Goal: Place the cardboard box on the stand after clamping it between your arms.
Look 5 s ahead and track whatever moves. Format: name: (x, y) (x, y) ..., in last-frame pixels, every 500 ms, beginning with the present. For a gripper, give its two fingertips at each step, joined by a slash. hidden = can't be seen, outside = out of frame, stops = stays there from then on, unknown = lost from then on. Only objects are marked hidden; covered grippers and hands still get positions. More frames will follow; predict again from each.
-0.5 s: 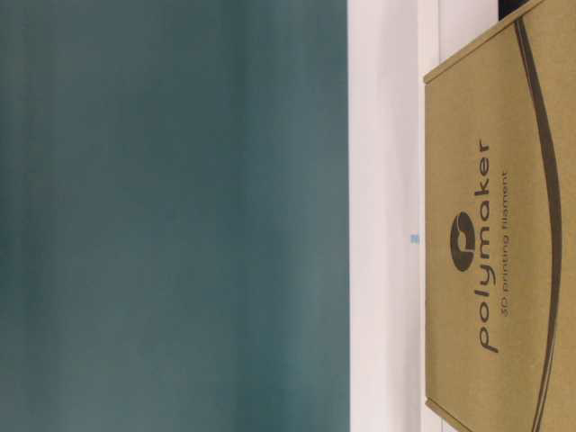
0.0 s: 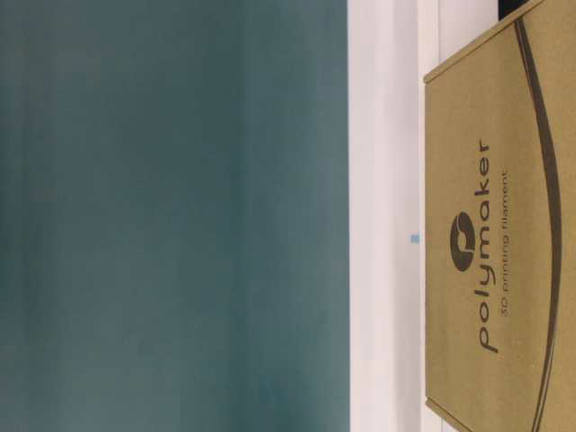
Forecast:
brown Polymaker cardboard box: (553, 241) (553, 241) (553, 241) (553, 241) (553, 249) (552, 238) (396, 232) (345, 232) (329, 235) (336, 241) (340, 244)
left black gripper: outside outside outside outside outside outside outside (263, 419)/(315, 430) (270, 413)/(321, 428) (281, 402)/(332, 422) (287, 402)/(332, 420)
right black gripper: outside outside outside (506, 0)/(544, 0) (517, 43)/(558, 24) (517, 32)/(559, 14) (367, 25)/(414, 11) (303, 42)/(351, 25) (284, 63)/(335, 40) (294, 86)/(350, 56) (304, 94)/(356, 67)

